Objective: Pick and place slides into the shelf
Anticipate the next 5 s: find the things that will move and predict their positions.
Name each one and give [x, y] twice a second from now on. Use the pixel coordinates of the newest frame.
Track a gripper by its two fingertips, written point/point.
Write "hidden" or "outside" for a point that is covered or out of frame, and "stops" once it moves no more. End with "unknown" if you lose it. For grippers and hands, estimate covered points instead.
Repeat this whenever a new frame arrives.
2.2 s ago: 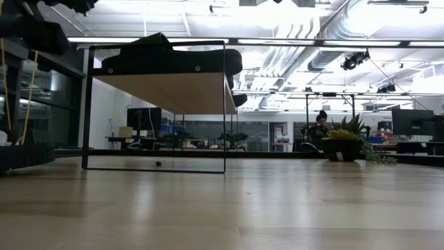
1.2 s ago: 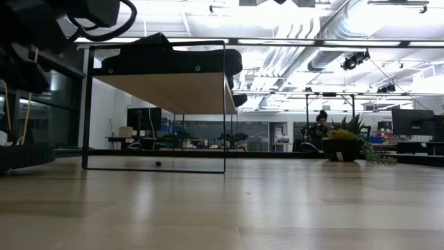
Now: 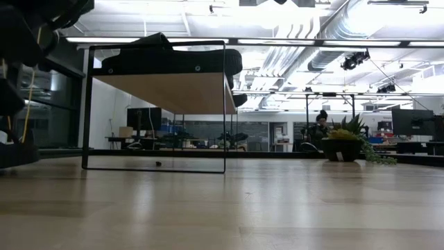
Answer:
black slide sandal: [6, 154] [4, 153] [2, 151] [1, 149] [2, 117] [7, 58] [10, 14] hidden hidden hidden hidden
robot's right gripper: outside outside outside outside outside outside/[241, 2] outside/[241, 7] outside outside outside outside

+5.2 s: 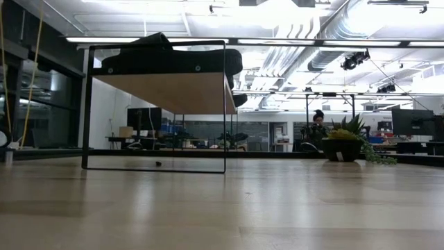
black slide sandal: hidden hidden hidden hidden [197, 16] [195, 37] [196, 53] [197, 65] [190, 74] [185, 78] [192, 83]
wooden shelf with black metal frame: [165, 104] [165, 104] [165, 104] [165, 104] [165, 104] [165, 104] [165, 104] [165, 104] [154, 102] [146, 101] [146, 101]
black slide sandal: [170, 58] [170, 58] [170, 58] [170, 58] [170, 58] [170, 58] [170, 58] [170, 58] [158, 54] [151, 51] [151, 51]
black slide sandal: [178, 76] [178, 76] [178, 76] [178, 76] [178, 76] [178, 76] [178, 76] [178, 76] [168, 73] [162, 71] [162, 71]
robot's right gripper: outside outside outside outside [223, 17]/[224, 19] [216, 42]/[216, 44] [221, 56]/[222, 58] [227, 68]/[228, 70] [216, 82]/[217, 84] [213, 80]/[216, 87] [211, 70]/[218, 91]

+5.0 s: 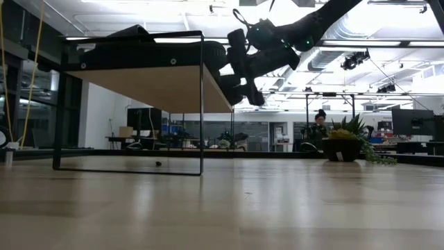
robot's right gripper: [211, 70]/[218, 91] [217, 67]/[224, 90] [229, 75]/[236, 95] [236, 51]/[241, 72] [221, 39]/[223, 60] [226, 63]/[232, 77] [225, 50]/[231, 59] [209, 64]/[216, 73] [207, 83]/[214, 91] [203, 53]/[211, 64] outside/[199, 11]

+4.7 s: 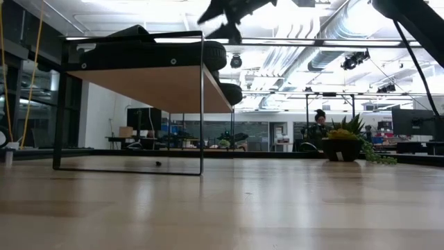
robot's left gripper: outside outside outside outside outside outside outside [122, 3]/outside [122, 13]/outside [123, 1]/outside outside
robot's right gripper: [199, 26]/[206, 40] outside outside outside outside outside outside outside outside/[331, 19] outside outside

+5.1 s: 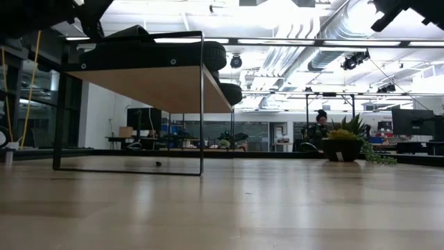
robot's left gripper: outside [123, 22]/[114, 8] [131, 57]/[127, 47] [130, 66]/[127, 58] [130, 62]/[125, 55] [130, 66]/[125, 59] [130, 59]/[125, 52] stops
robot's right gripper: outside outside outside/[341, 11] [338, 13]/[334, 30] outside/[338, 21] [362, 20]/[339, 39] [361, 25]/[338, 43] [361, 30]/[338, 47] stops

